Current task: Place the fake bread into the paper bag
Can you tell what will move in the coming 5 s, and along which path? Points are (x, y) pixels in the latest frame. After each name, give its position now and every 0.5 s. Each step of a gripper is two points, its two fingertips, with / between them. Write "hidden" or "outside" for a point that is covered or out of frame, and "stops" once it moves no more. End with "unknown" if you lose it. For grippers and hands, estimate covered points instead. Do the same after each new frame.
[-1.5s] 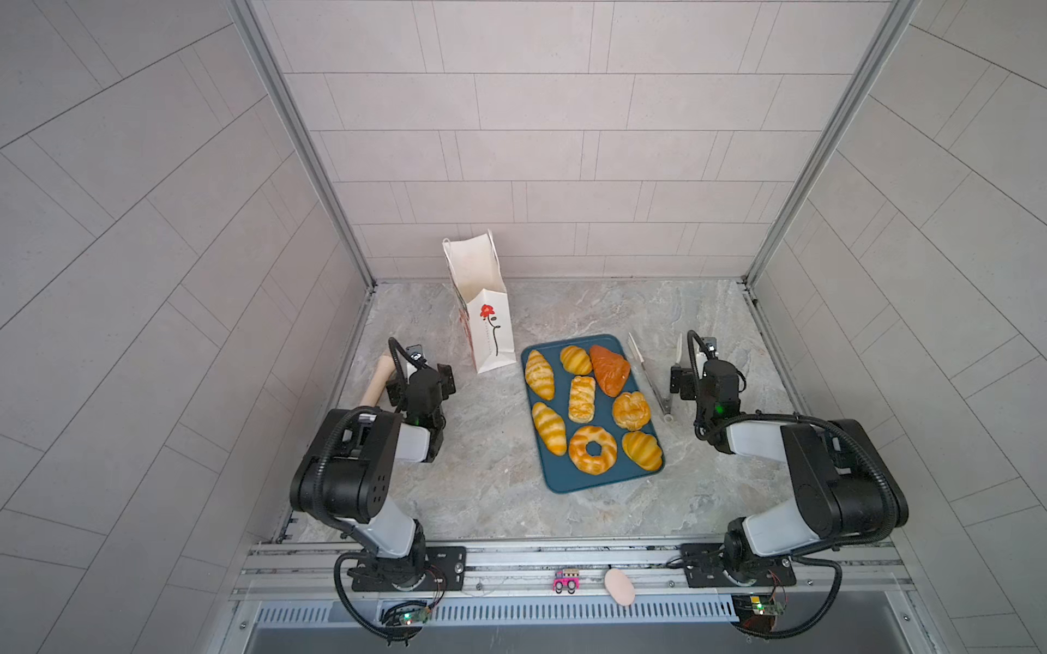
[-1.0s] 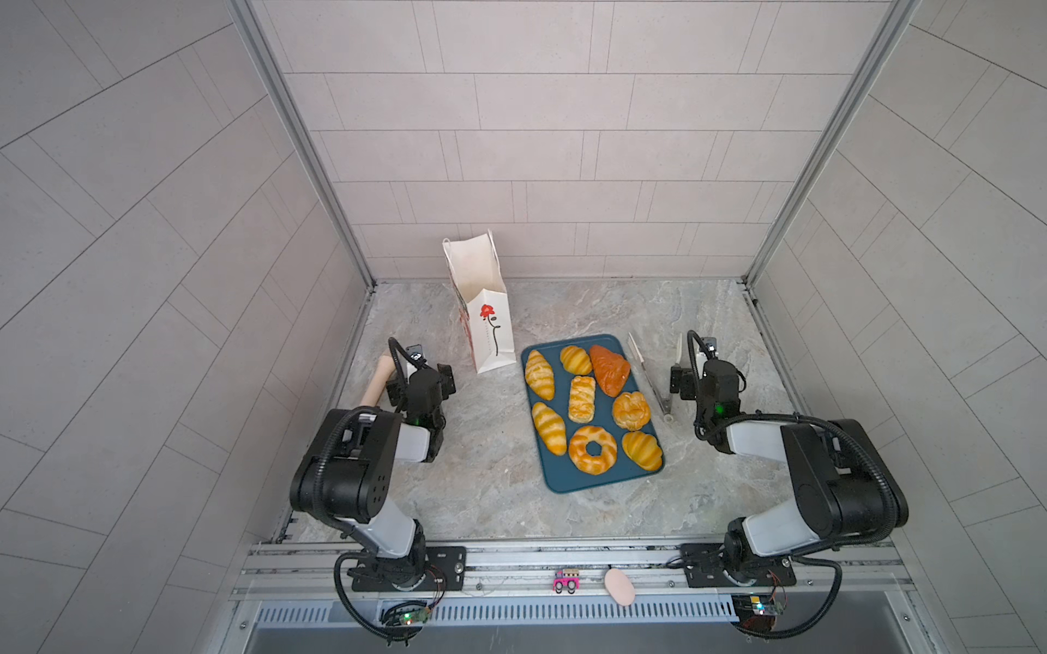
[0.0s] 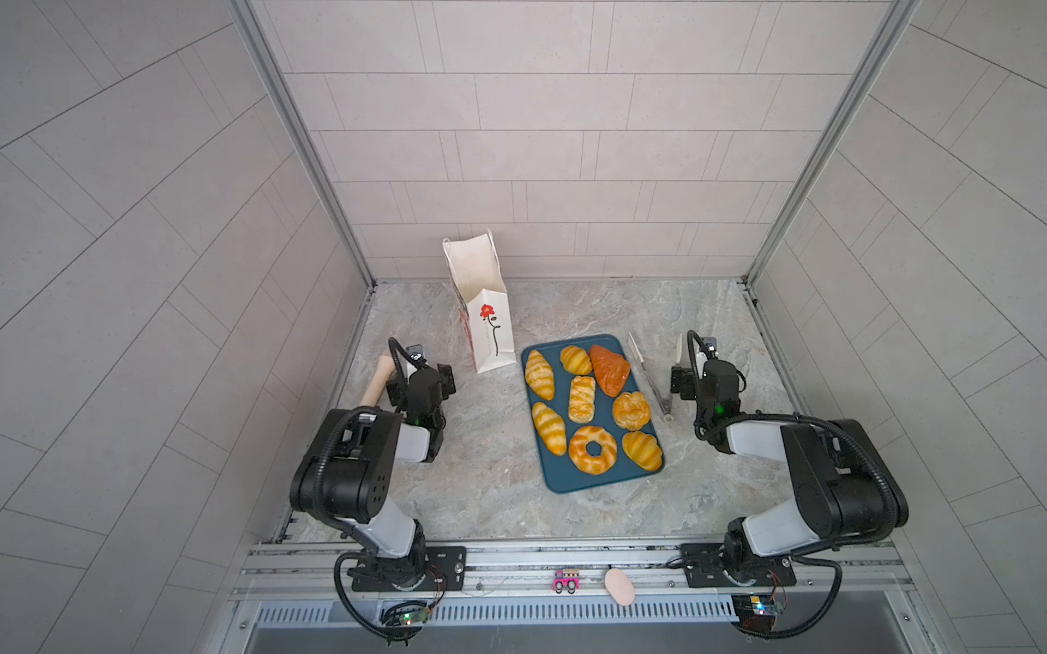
white paper bag with red flower: (481, 304) (481, 304) (481, 304) (481, 304) (481, 304) (482, 305) (483, 314) (479, 331) (476, 345) stops
left gripper: (429, 376)/(452, 374) (438, 336)/(456, 345) (447, 297)/(460, 315) (466, 279)/(476, 300) (464, 278)/(475, 297) (463, 283)/(470, 292) (460, 292)/(463, 295) (454, 310)/(458, 314) (450, 325)/(454, 329) (449, 324)/(457, 334) (447, 322)/(459, 336)
right gripper: (672, 379)/(692, 379) (679, 375)/(698, 374) (685, 371)/(704, 368) (691, 369)/(709, 367) (694, 374)/(712, 372) (695, 376)/(713, 375) (695, 378)/(713, 376) (691, 377)/(709, 375) (688, 376)/(706, 375) stops

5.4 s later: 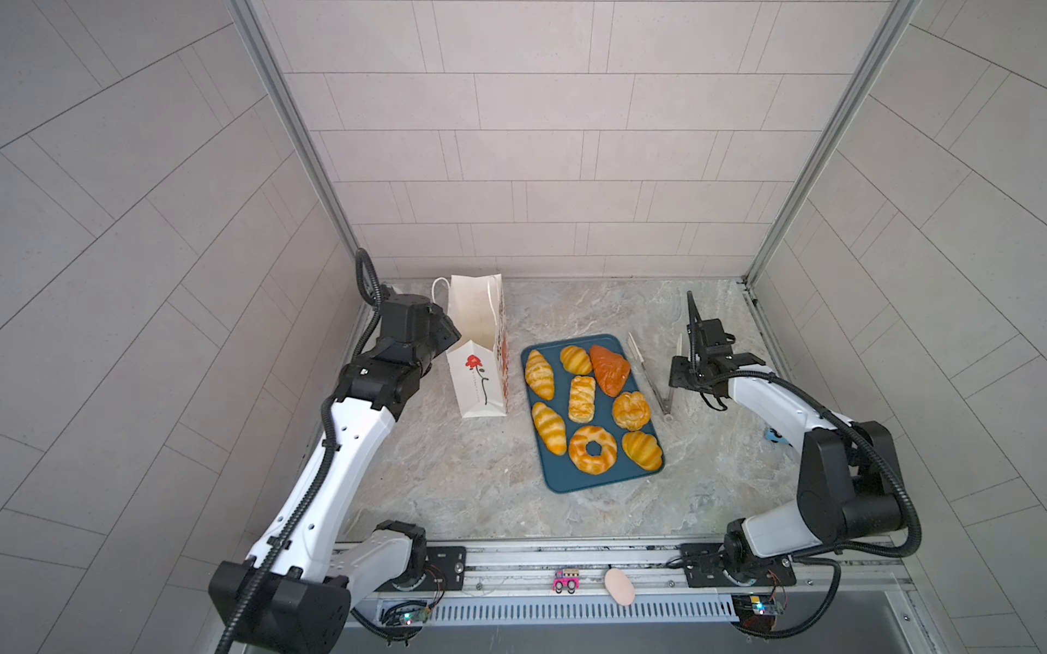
metal tongs with white slotted tips: (658, 371) (658, 371) (659, 373) (664, 357) (667, 320) (669, 290) (667, 274) (661, 271) stops
left gripper: (445, 319)/(458, 337) (448, 322)/(463, 345) (489, 320)/(496, 345) (530, 305)/(533, 329) (585, 283)/(589, 296) (628, 263)/(632, 269) (644, 253)/(648, 258) (657, 258)/(662, 262) stops
right gripper: (671, 374)/(690, 373) (664, 378)/(684, 376) (666, 381)/(676, 379) (673, 366)/(679, 365) (674, 338)/(678, 335) (673, 314)/(676, 310) (669, 300)/(672, 297) (664, 298)/(668, 295) (663, 298)/(666, 294) (660, 294)/(663, 291) (660, 291)/(665, 285)

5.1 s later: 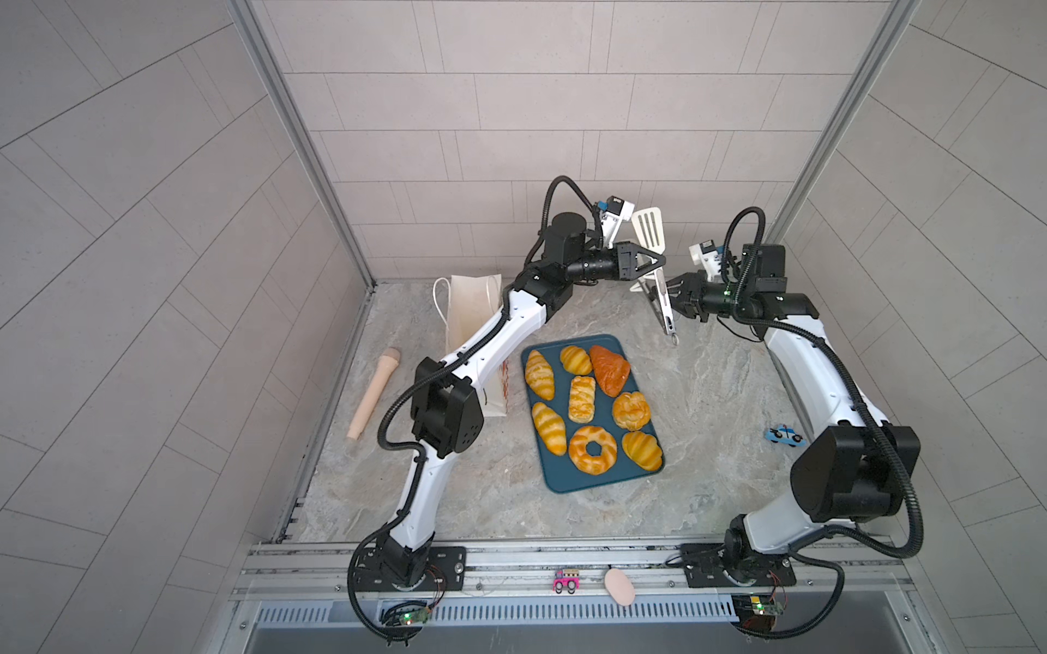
metal tongs with white slotted tips: (656, 275) (656, 283) (658, 275) (671, 273) (673, 269) (675, 265) (678, 261) (679, 261) (678, 266) (683, 277) (688, 289)
left gripper: (663, 258)/(664, 262) (666, 268)/(667, 271) (669, 262)/(671, 265) (684, 265)/(685, 268) (687, 260)/(689, 263) (689, 254)/(691, 258) (690, 248)/(692, 251) (690, 248)/(692, 251) (688, 254)/(689, 257) (692, 271)/(694, 274) (682, 279)/(686, 284)
right gripper: (661, 291)/(666, 283) (674, 286)/(677, 280) (674, 293)/(677, 286) (661, 291)/(666, 283) (660, 286)/(665, 278) (660, 281)/(665, 273) (661, 276)/(666, 269) (661, 277)/(666, 269) (658, 284)/(663, 277) (666, 296)/(669, 290) (670, 309)/(674, 304)

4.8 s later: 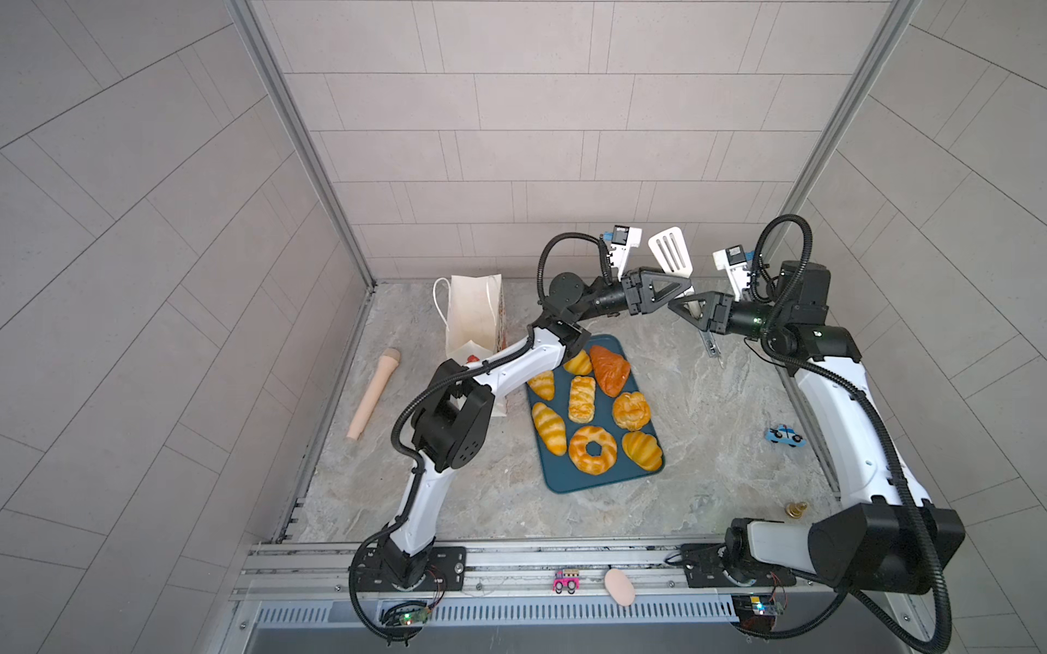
metal tongs with white slotted tips: (685, 286) (693, 296) (703, 312) (693, 335) (689, 348) (687, 356) (684, 365) (667, 392) (639, 413) (613, 428) (600, 423)
left gripper: (689, 280)/(692, 284) (670, 278)/(673, 283) (657, 273)/(660, 278) (641, 298)/(644, 304) (622, 309)/(626, 317) (617, 316)/(619, 327) (622, 336)/(620, 348) (609, 344)/(604, 359) (586, 334)/(580, 354) (549, 324)/(540, 350) (507, 329)/(501, 359)
right gripper: (667, 306)/(671, 301) (675, 314)/(679, 309) (685, 328)/(692, 322) (679, 350)/(695, 340) (679, 362)/(698, 350) (676, 367)/(696, 356) (673, 375)/(692, 364) (655, 400)/(675, 389) (628, 420)/(648, 409) (603, 435)/(623, 423) (590, 432)/(612, 422)

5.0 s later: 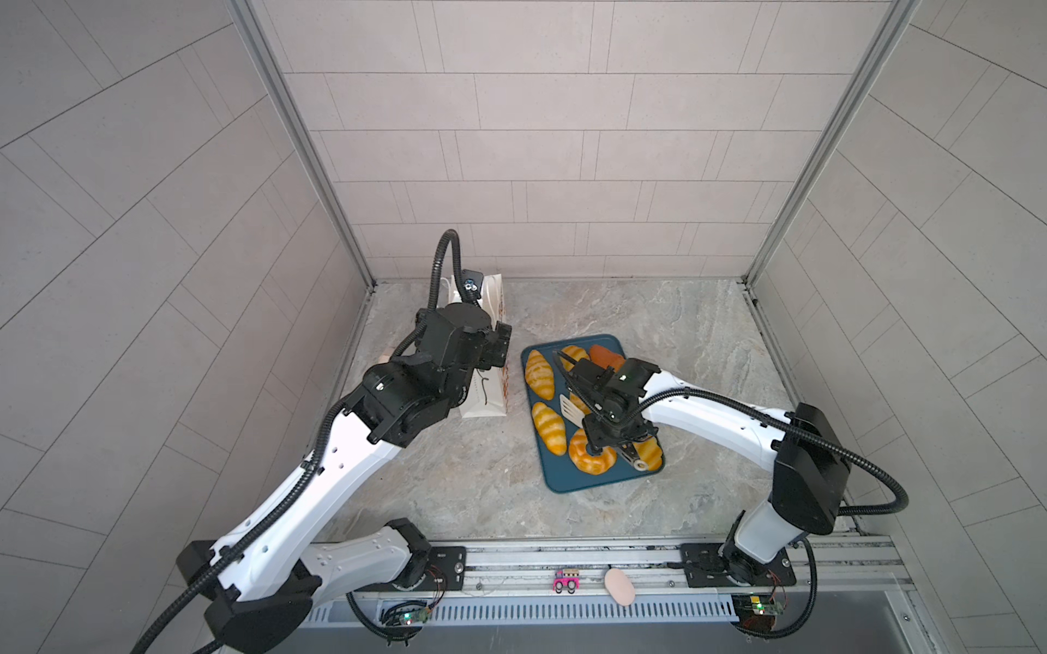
metal tongs with white slotted tips: (600, 423) (596, 421) (598, 416) (602, 411) (603, 403) (594, 381) (583, 361) (564, 350) (545, 338) (522, 335) (516, 335)
rectangular ridged bread: (582, 399) (582, 399) (584, 393) (586, 386) (584, 374) (565, 345) (545, 319) (519, 305) (494, 291) (469, 289) (473, 295)
left gripper: (509, 329)/(502, 358) (488, 335)/(483, 367) (479, 338)/(475, 372) (474, 339)/(472, 375) (476, 341)/(474, 378) (507, 345)/(494, 382) (527, 346)/(507, 382) (504, 335)/(487, 374) (481, 324)/(468, 365) (460, 320)/(452, 360) (465, 332)/(453, 372)
right gripper: (591, 432)/(612, 422) (587, 432)/(608, 423) (589, 427)/(610, 419) (595, 422)/(614, 413) (598, 413)/(615, 404) (592, 391)/(608, 382) (583, 372)/(598, 363) (562, 363)/(576, 352) (541, 353)/(555, 342) (515, 352)/(530, 338) (509, 349)/(525, 337)

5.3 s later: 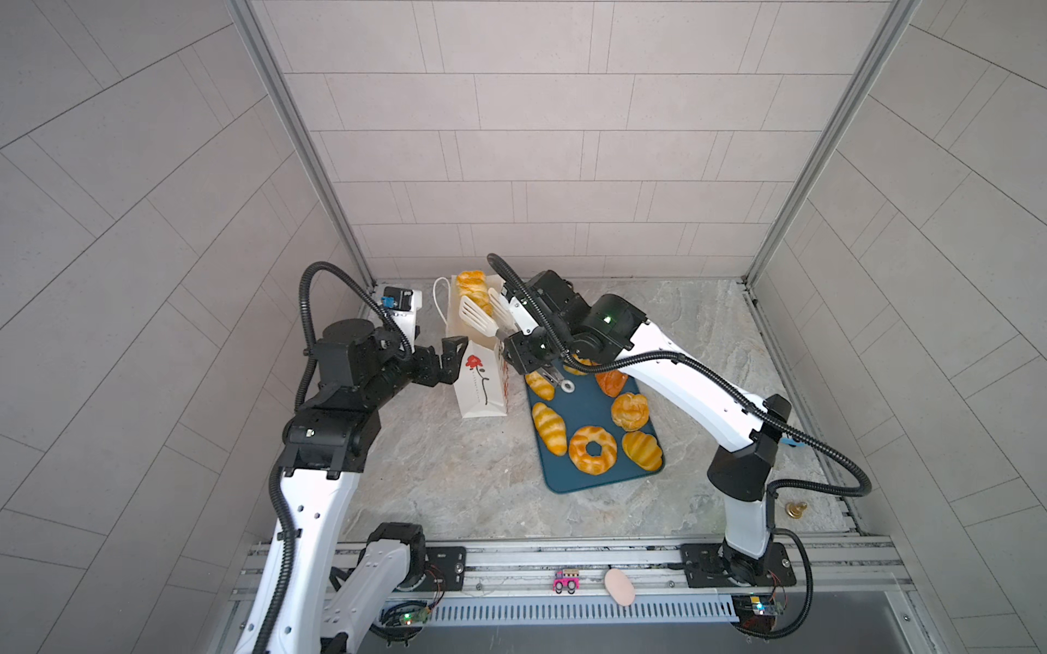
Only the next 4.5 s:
metal tongs with white slotted tips: (512, 335) (514, 330) (540, 329) (615, 389) (637, 425) (635, 436) (633, 448) stops
left gripper: (468, 338)/(453, 379) (471, 340)/(456, 381) (486, 342)/(468, 383) (537, 370)/(512, 407) (566, 380)/(537, 411) (569, 372)/(541, 403) (573, 365)/(545, 396) (568, 370)/(538, 401) (561, 374)/(533, 405) (555, 373)/(527, 407)
right gripper: (505, 348)/(522, 337) (505, 347)/(525, 332) (533, 347)/(553, 332) (613, 407)/(633, 391) (633, 439)/(650, 423) (629, 447)/(645, 431) (625, 455)/(640, 440) (620, 453)/(635, 438) stops

